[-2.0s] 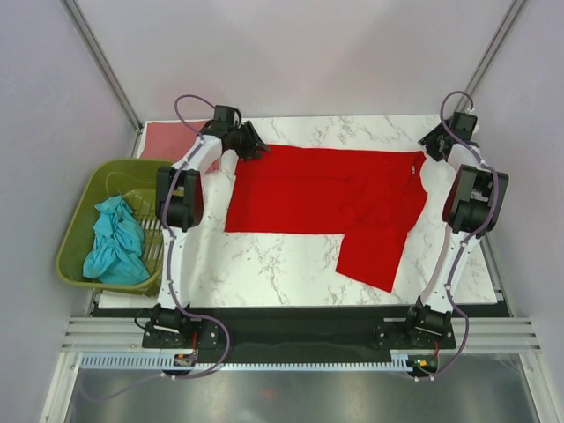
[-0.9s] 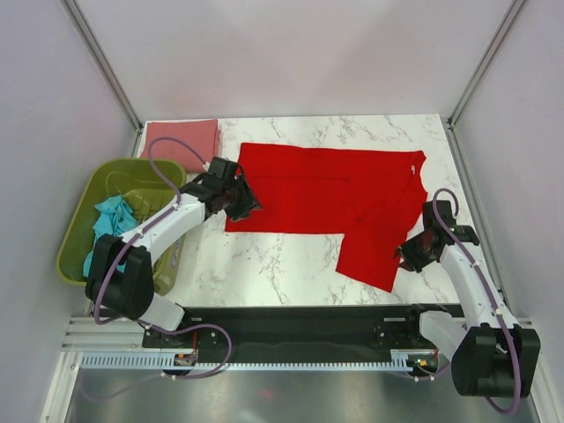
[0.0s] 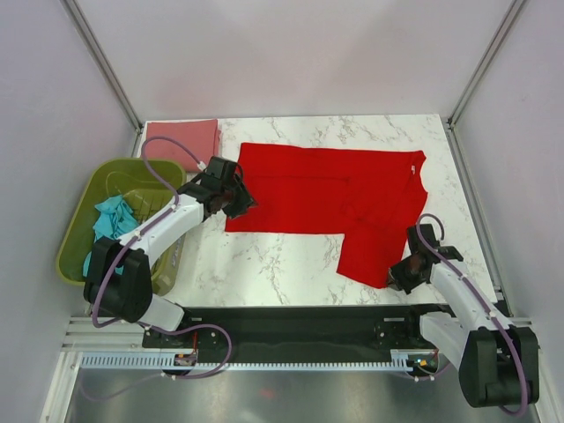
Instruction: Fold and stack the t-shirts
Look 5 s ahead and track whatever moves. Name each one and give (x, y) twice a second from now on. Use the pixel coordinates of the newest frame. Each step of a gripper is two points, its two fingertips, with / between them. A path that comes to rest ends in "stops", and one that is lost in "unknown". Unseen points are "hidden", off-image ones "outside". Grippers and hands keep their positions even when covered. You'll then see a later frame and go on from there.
red t-shirt: (333, 204) (333, 202) (333, 202) (333, 201) (333, 200) (334, 200) (337, 201) (340, 205) (335, 195) (334, 189) (334, 187)
crumpled teal t-shirt: (116, 244) (116, 244) (109, 245) stops
robot's left gripper: (247, 210)/(256, 204) (239, 223)/(245, 215) (237, 237)/(240, 229) (236, 236)/(239, 228) (236, 234)/(238, 226) (237, 230)/(237, 230) (237, 232)/(237, 232) (239, 218)/(239, 218) (247, 191)/(247, 191) (244, 185)/(244, 185) (245, 179)/(245, 179)
robot's right gripper: (386, 284)/(387, 285) (389, 265)/(389, 265) (386, 262)/(386, 262) (387, 256)/(387, 256) (388, 254)/(388, 254) (408, 245)/(408, 245) (425, 251)/(425, 251) (420, 254)/(420, 254) (422, 211)/(422, 211) (423, 181)/(423, 181) (418, 175)/(418, 175)

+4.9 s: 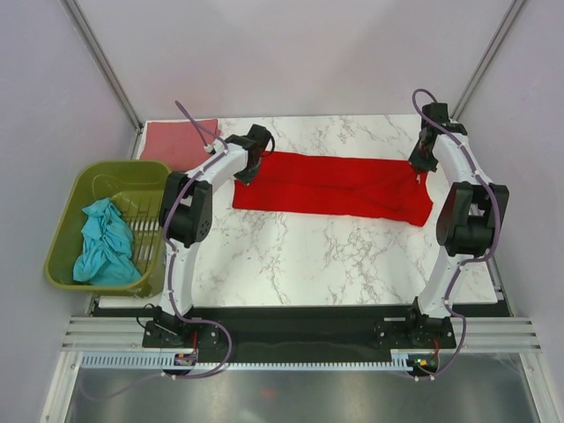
red t-shirt: (334, 187) (334, 186) (334, 186) (334, 186) (334, 186) (333, 187) (332, 190) (330, 195) (328, 199) stops
robot's left gripper: (245, 181)/(245, 181) (246, 180)/(246, 180) (245, 178)/(246, 177) (248, 169)/(249, 168) (266, 193)/(267, 193) (260, 196)/(262, 196) (257, 199)/(258, 199) (252, 213)/(257, 212) (279, 183)/(292, 181) (287, 192)/(299, 191) (288, 192)/(299, 191)
robot's right gripper: (418, 172)/(418, 172) (416, 174)/(416, 174) (419, 177)/(419, 177) (413, 169)/(428, 177) (415, 207)/(428, 219) (415, 210)/(426, 224) (429, 231)/(432, 233) (437, 227)/(444, 233) (397, 198)/(411, 209) (387, 206)/(397, 218) (390, 209)/(391, 211)

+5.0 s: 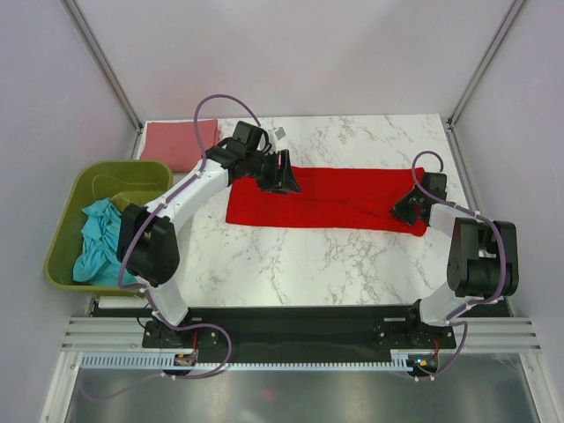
red t-shirt: (328, 199) (328, 199) (328, 199) (328, 199) (328, 199) (328, 199) (327, 201) (324, 206) (333, 209) (334, 209) (337, 201)
robot's left gripper: (288, 192)/(299, 191) (288, 192)/(300, 191) (288, 192)/(299, 190) (288, 192)/(299, 191) (286, 194)/(298, 193) (282, 202)/(294, 201) (268, 220)/(280, 218) (261, 230)/(273, 227) (263, 227)/(277, 223) (271, 211)/(285, 209) (268, 208)/(283, 208)
robot's right gripper: (390, 210)/(391, 210) (386, 196)/(386, 196) (373, 182)/(373, 182) (365, 176)/(366, 177) (363, 161)/(368, 166) (376, 180)/(379, 182) (393, 232)/(395, 233) (410, 234)/(412, 236) (429, 216)/(432, 218) (419, 184)/(428, 193) (399, 194)/(406, 205)

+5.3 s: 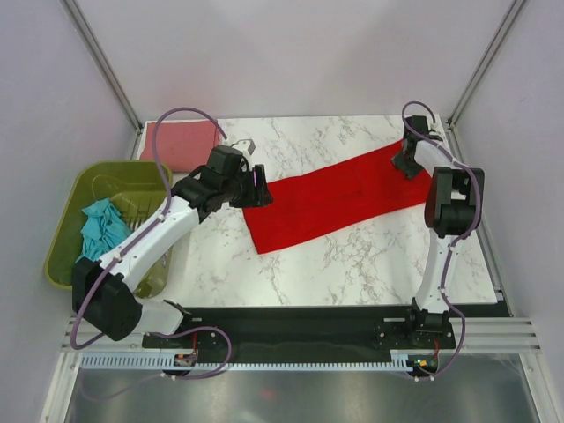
red t-shirt: (338, 196) (340, 192) (339, 191) (332, 199) (317, 214) (313, 218) (320, 213) (336, 201) (339, 199) (334, 208) (327, 220)
robot's left gripper: (255, 199)/(272, 199) (266, 194)/(278, 193) (263, 213)/(274, 212) (256, 231)/(266, 229) (241, 257)/(252, 253) (246, 236)/(259, 232) (255, 224)/(268, 221) (261, 228)/(275, 226) (269, 231)/(281, 230) (277, 244)/(277, 244) (265, 277)/(265, 277)
robot's right gripper: (398, 169)/(407, 178) (388, 148)/(402, 157) (397, 141)/(413, 151) (408, 183)/(423, 196) (402, 191)/(412, 202) (401, 179)/(409, 190) (405, 165)/(405, 165) (410, 136)/(416, 142) (414, 142)/(424, 153) (402, 168)/(413, 178) (382, 179)/(394, 187)

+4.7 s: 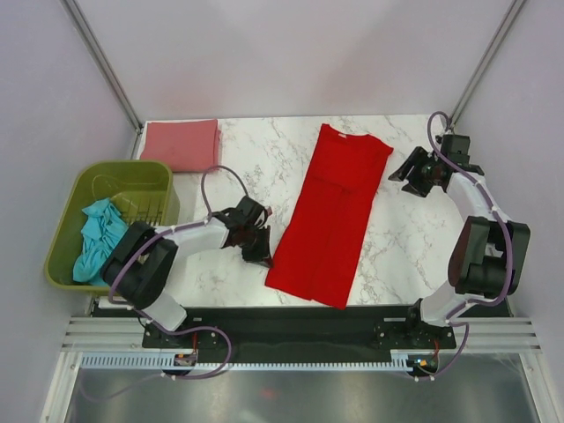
robot's left gripper: (272, 265)/(272, 265) (263, 269)/(272, 268) (271, 237)/(282, 235) (267, 238)/(278, 237) (272, 215)/(282, 212) (273, 254)/(286, 253) (284, 266)/(284, 266) (283, 274)/(283, 274) (285, 269)/(285, 269) (287, 278)/(287, 278) (289, 285)/(289, 285)
robot's right gripper: (390, 177)/(403, 187) (376, 175)/(387, 183) (376, 157)/(376, 158) (375, 139)/(377, 140) (385, 135)/(395, 141) (366, 236)/(379, 243) (363, 274)/(372, 279) (363, 281)/(372, 285) (361, 285)/(368, 289) (367, 289)/(367, 289) (370, 291)/(370, 291)

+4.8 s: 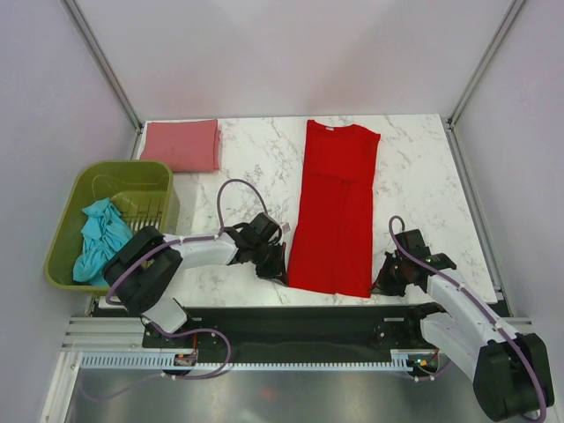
red t-shirt: (335, 210) (336, 211) (336, 211) (336, 211) (338, 213) (339, 212) (339, 202) (339, 187) (340, 180) (341, 177) (342, 174)
robot's left gripper: (288, 283)/(288, 283) (290, 288)/(290, 288) (286, 287)/(294, 287) (288, 286)/(297, 285) (296, 285)/(296, 285) (299, 289)/(299, 289) (305, 254)/(305, 254) (310, 200)/(310, 200) (312, 182)/(312, 182) (307, 172)/(307, 172) (307, 169)/(307, 169)
robot's right gripper: (369, 291)/(369, 291) (371, 292)/(371, 292) (371, 292)/(371, 292) (371, 292)/(371, 292) (375, 290)/(375, 290) (377, 287)/(377, 287) (374, 257)/(374, 257) (369, 195)/(369, 195) (376, 181)/(376, 181) (377, 171)/(377, 171) (379, 166)/(379, 166)

